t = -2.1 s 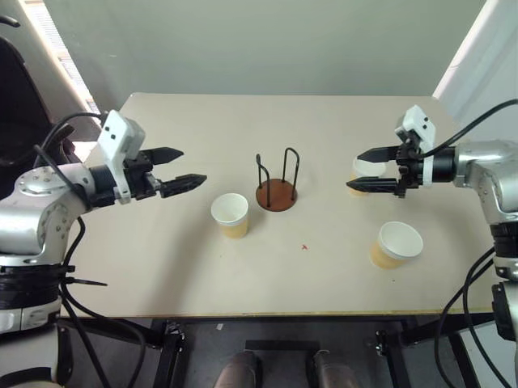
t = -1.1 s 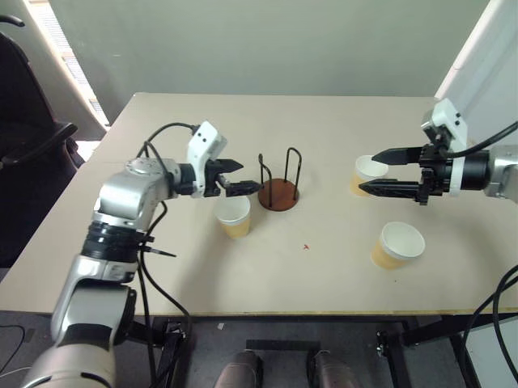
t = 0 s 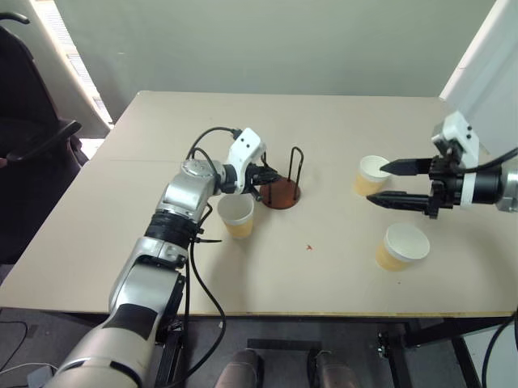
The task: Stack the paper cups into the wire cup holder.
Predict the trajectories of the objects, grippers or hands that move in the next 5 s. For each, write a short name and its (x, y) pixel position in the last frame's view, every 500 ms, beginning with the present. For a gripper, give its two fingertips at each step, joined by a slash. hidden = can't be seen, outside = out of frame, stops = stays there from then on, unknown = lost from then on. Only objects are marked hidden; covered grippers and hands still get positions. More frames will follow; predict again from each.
wire cup holder with wooden base: (279, 183) (301, 194) (321, 224) (325, 235) stops
yellow and white paper cup: (371, 175) (371, 175) (371, 175) (371, 175) (371, 175) (371, 175) (371, 175) (369, 172) (366, 159) (351, 180) (332, 216)
left gripper: (276, 172)/(280, 177) (297, 186)/(299, 189) (316, 215)/(318, 219) (311, 222)/(314, 233) (283, 203)/(290, 230) (276, 170)/(286, 197) (258, 155)/(267, 184) (256, 159)/(264, 188) (253, 156)/(257, 187) (254, 157)/(254, 189) (254, 160)/(254, 192)
right gripper: (380, 168)/(366, 197) (400, 179)/(389, 211) (416, 179)/(408, 214) (405, 168)/(397, 203) (387, 152)/(378, 187) (376, 153)/(367, 185) (372, 167)/(366, 194) (369, 171)/(364, 186) (367, 161)/(362, 170) (356, 186)/(349, 197) (338, 203)/(340, 221)

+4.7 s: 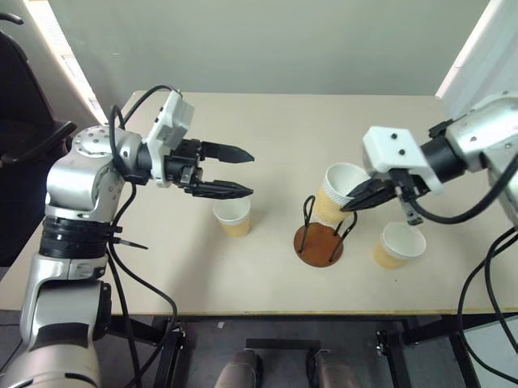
yellow and white paper cup: (340, 192) (327, 231) (327, 231) (327, 231) (327, 231) (327, 231) (327, 231) (327, 231) (330, 233) stops
yellow and white paper cup: (233, 216) (233, 216) (233, 216) (233, 216) (233, 216) (240, 204) (267, 172) (301, 164) (328, 182) (341, 199) (337, 219)
left gripper: (255, 159)/(254, 192) (254, 160)/(253, 192) (242, 182)/(240, 215) (233, 200)/(230, 234) (240, 207)/(236, 237) (246, 217)/(246, 221) (270, 190)/(271, 195) (300, 183)/(303, 189) (325, 200)/(327, 206) (336, 216)/(337, 222) (350, 210)/(333, 233)
right gripper: (346, 198)/(340, 209) (333, 207)/(341, 229) (330, 179)/(334, 207) (327, 157)/(328, 189) (328, 157)/(328, 189) (340, 159)/(338, 189) (371, 171)/(370, 202) (405, 179)/(407, 213) (423, 186)/(423, 223) (432, 193)/(429, 230) (435, 194)/(432, 232)

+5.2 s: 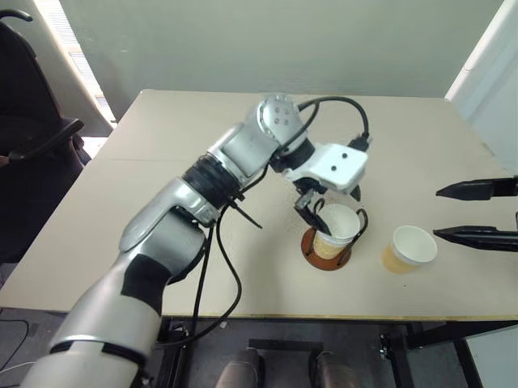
yellow and white paper cup: (407, 250) (407, 250) (407, 250) (407, 250) (407, 250) (407, 250) (403, 248) (396, 216) (375, 176) (345, 196) (337, 214)
left gripper: (359, 201)/(331, 235) (350, 151)/(333, 193) (288, 116)/(291, 158) (259, 111)/(269, 150) (253, 119)/(261, 158) (254, 143)/(253, 184) (255, 150)/(251, 191) (256, 155)/(251, 196) (260, 164)/(255, 206) (262, 168)/(257, 210) (262, 169)/(256, 211)
right gripper: (435, 193)/(433, 232) (422, 201)/(418, 238) (429, 212)/(419, 242) (432, 224)/(424, 253) (430, 217)/(426, 250) (413, 233)/(413, 267) (401, 248)/(399, 268) (397, 224)/(392, 233) (379, 185)/(373, 195) (350, 203)/(347, 215) (338, 193)/(341, 220)

